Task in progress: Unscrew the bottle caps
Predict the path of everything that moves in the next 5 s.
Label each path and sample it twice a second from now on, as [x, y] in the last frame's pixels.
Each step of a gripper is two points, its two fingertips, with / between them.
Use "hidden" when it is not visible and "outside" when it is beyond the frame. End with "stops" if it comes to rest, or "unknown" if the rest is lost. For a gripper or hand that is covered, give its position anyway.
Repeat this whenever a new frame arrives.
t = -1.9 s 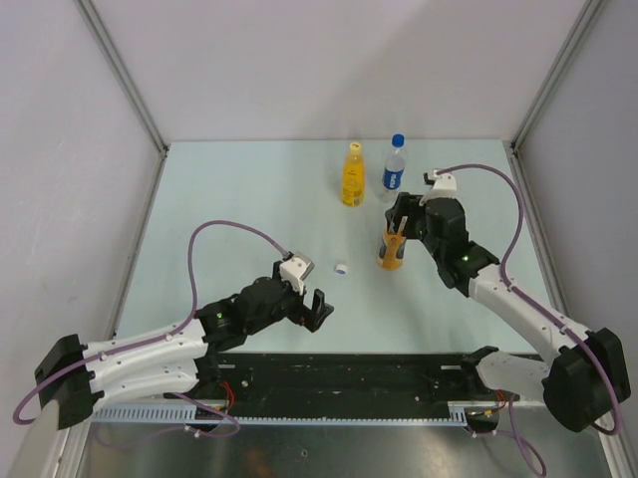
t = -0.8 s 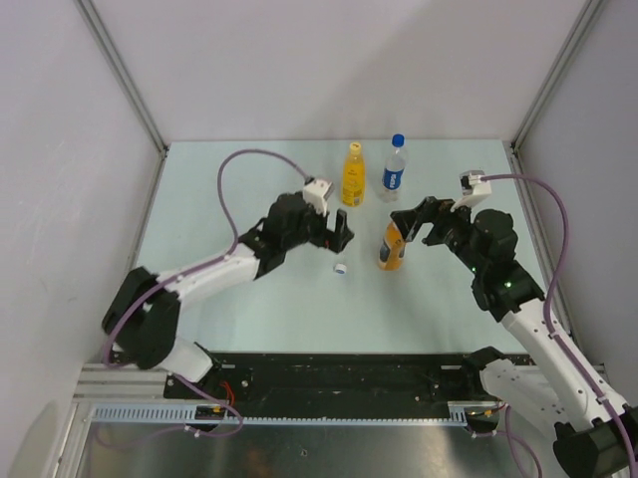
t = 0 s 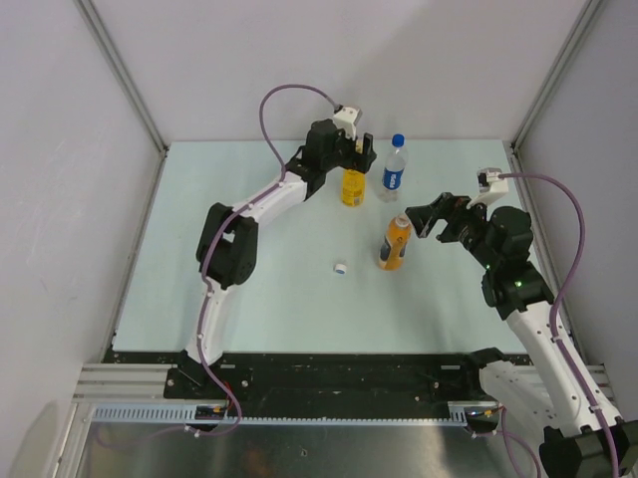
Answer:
yellow juice bottle: [353, 178] [350, 180] [320, 204] [314, 254] [318, 267] [320, 271] [330, 259] [369, 209] [368, 204] [363, 208] [364, 209]
yellow bottle cap: [355, 146] hidden [305, 171] [288, 216] [292, 226] [294, 229] [309, 213] [376, 153] [379, 145] [373, 149] [376, 150]
robot's left gripper: [349, 146]/[375, 156] [352, 157]/[365, 163] [323, 174]/[336, 185] [318, 223]/[325, 239] [325, 240]/[328, 255] [321, 237]/[329, 261] [284, 220]/[306, 244] [299, 234]/[318, 254] [345, 238]/[359, 260] [365, 232]/[380, 249] [368, 234]/[379, 247]
robot's right gripper: [408, 209]/[437, 208] [408, 211]/[437, 210] [391, 219]/[417, 210] [331, 270]/[345, 244] [310, 282]/[318, 253] [309, 279]/[314, 260] [317, 266]/[325, 249] [363, 207]/[374, 202] [360, 203]/[368, 200] [355, 208]/[362, 205] [356, 209]/[364, 204]

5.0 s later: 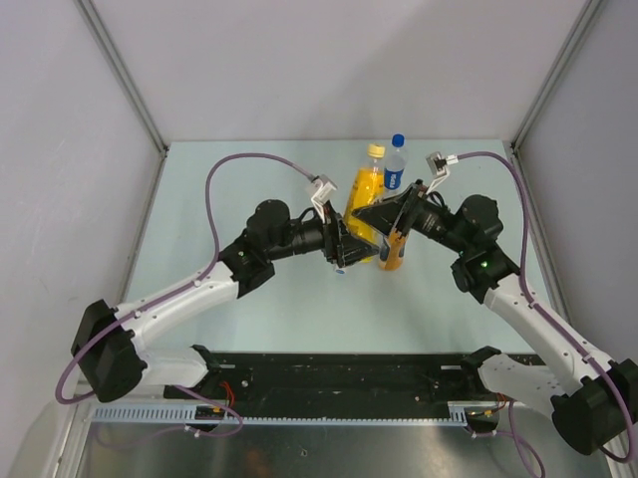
yellow juice bottle: [364, 209] [339, 236] [315, 261] [305, 260] [306, 258] [305, 256] [304, 256] [305, 257] [311, 263] [322, 281] [331, 300]
yellow bottle cap: [376, 150] [355, 187] [333, 219] [320, 221] [325, 227] hidden [323, 225] [324, 226] [329, 227] [341, 238] [351, 260]
robot's left gripper: [367, 234]/[378, 248] [336, 251]/[351, 265] [306, 286]/[322, 299] [283, 285]/[304, 297] [279, 283]/[300, 296] [277, 281]/[299, 295] [278, 280]/[300, 293] [277, 280]/[300, 293] [287, 279]/[309, 293] [319, 295]/[332, 317] [336, 319]/[339, 345]
robot's right gripper: [355, 209]/[364, 205] [355, 210]/[368, 203] [337, 215]/[355, 214] [320, 216]/[340, 217] [317, 221]/[332, 223] [318, 223]/[325, 224] [313, 218]/[324, 222] [318, 220]/[323, 221] [323, 218]/[326, 217] [338, 235]/[337, 229] [350, 264]/[345, 254]

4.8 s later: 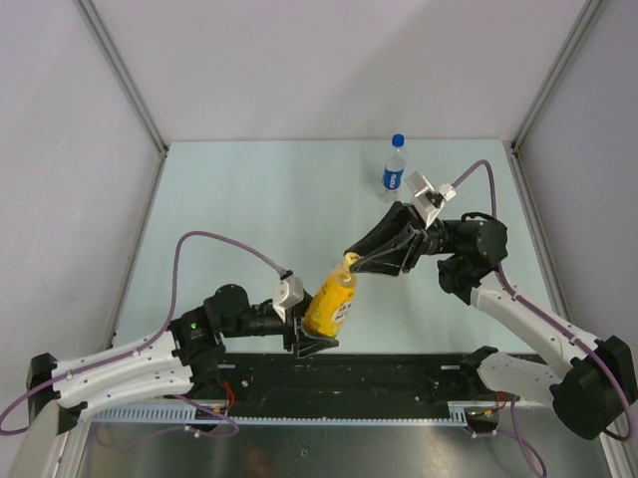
yellow juice bottle: [331, 301] [331, 300] [328, 283] [324, 267] [316, 260] [311, 253] [312, 252] [316, 255] [318, 268] [321, 293] [322, 299]
yellow bottle cap: [351, 260] [351, 259] [347, 247] [343, 234] [337, 229] [333, 225] hidden hidden [330, 235] [336, 253] [339, 261]
orange bottle with dark label: hidden hidden hidden [393, 244] [393, 244] [393, 244] [393, 244] [393, 244] [393, 244] [392, 247] [377, 231]
robot's left gripper: [335, 316]/[339, 342] [334, 313]/[338, 339] [318, 289]/[332, 310] [303, 284]/[322, 301] [289, 277]/[311, 290] [282, 276]/[304, 289] [283, 273]/[306, 286] [292, 277]/[314, 291] [310, 283]/[327, 301] [327, 307]/[333, 333] [328, 312]/[331, 339]
robot's right gripper: [349, 262]/[345, 252] [351, 264]/[342, 231] [354, 242]/[359, 213] [344, 207]/[365, 203] [330, 213]/[350, 212] [326, 219]/[340, 219] [328, 216]/[334, 216] [327, 218]/[333, 217] [325, 224]/[328, 219] [331, 260]/[328, 248] [333, 268]/[329, 256]

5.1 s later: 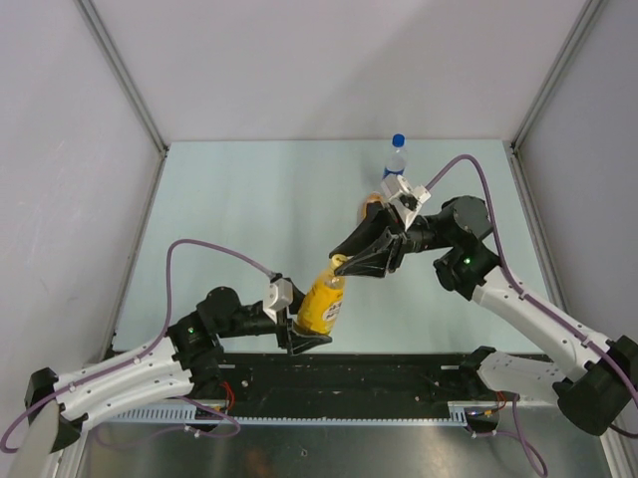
yellow juice bottle: [322, 300] [319, 294] [323, 271] [316, 254] [310, 249] [309, 248] [310, 249] [313, 256] [318, 277] [323, 300] [325, 300]
yellow bottle cap: [339, 261] [334, 257] [342, 234] [336, 221] [334, 219] [333, 220] [333, 221] [333, 225] [336, 239] [344, 259] [348, 261]
robot's left gripper: [329, 311]/[332, 338] [326, 297]/[333, 324] [314, 283]/[329, 304] [295, 271]/[316, 286] [281, 268]/[303, 281] [280, 267]/[302, 280] [280, 268]/[302, 281] [290, 277]/[311, 292] [310, 289]/[325, 310] [329, 316]/[331, 342] [334, 320]/[333, 347]
robot's right gripper: [334, 268]/[330, 254] [338, 270]/[333, 231] [342, 231]/[351, 203] [338, 209]/[358, 206] [330, 210]/[348, 211] [328, 212]/[339, 214] [330, 213]/[334, 214] [328, 219]/[332, 218] [332, 233]/[333, 227] [340, 264]/[338, 255] [345, 276]/[338, 245]

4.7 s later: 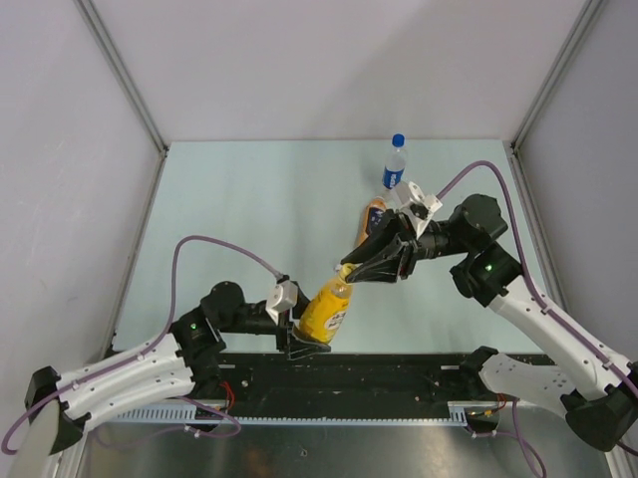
yellow juice bottle: [325, 310] [325, 291] [326, 272] [322, 256] [318, 250] [317, 250] [321, 253] [329, 259] [336, 285] [341, 307] [345, 311]
yellow bottle cap: [348, 270] [347, 252] [347, 235] [344, 223] [342, 222] [341, 223] [343, 225] [347, 228] [352, 248] [360, 270] [366, 274]
robot's left gripper: [332, 321]/[331, 348] [334, 314]/[336, 341] [324, 289]/[336, 311] [302, 272]/[322, 288] [291, 268]/[313, 282] [288, 268]/[310, 282] [289, 269]/[310, 283] [308, 276]/[328, 293] [335, 297]/[346, 322] [345, 320]/[347, 347] [347, 321]/[348, 348]
robot's right gripper: [345, 272]/[342, 262] [343, 271]/[341, 230] [344, 249]/[352, 212] [335, 220]/[357, 206] [338, 214]/[356, 209] [339, 216]/[345, 215] [339, 217]/[343, 216] [343, 220]/[347, 217] [349, 244]/[350, 237] [358, 269]/[356, 260] [363, 270]/[361, 261]

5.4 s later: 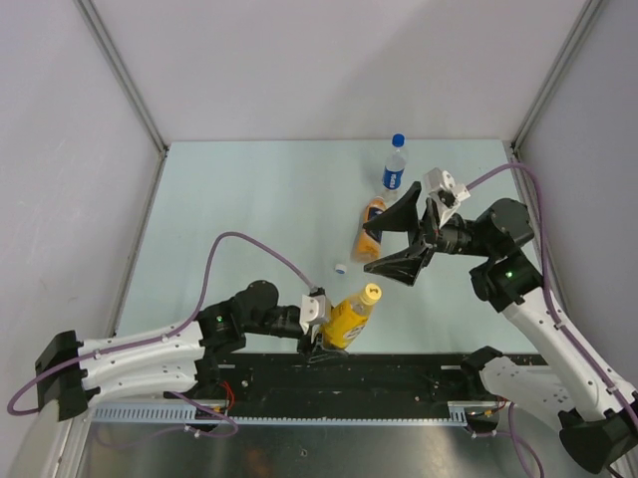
yellow juice bottle: [349, 320] [337, 284] [326, 265] [316, 254] [317, 255] [322, 264] [331, 297] [336, 330] [330, 329] [316, 299] [302, 268]
yellow bottle cap: [371, 293] [357, 255] [345, 237] [336, 229] [337, 230] hidden [345, 257] [353, 265] hidden hidden hidden
robot's left gripper: [348, 324]/[348, 352] [329, 294]/[341, 317] [299, 275]/[319, 291] [291, 272]/[312, 286] [291, 272]/[312, 287] [304, 280]/[323, 297] [335, 309]/[343, 334] [349, 346]/[342, 375] [351, 342]/[343, 373] [333, 299]/[341, 327] [310, 278]/[325, 296]
robot's right gripper: [364, 265]/[363, 226] [361, 241]/[368, 207] [338, 218]/[358, 205] [332, 221]/[349, 216] [332, 225]/[339, 223] [333, 230]/[338, 225] [339, 262]/[339, 252] [349, 270]/[346, 257] [350, 253]/[350, 240] [347, 228]/[352, 221] [332, 244]/[339, 239]

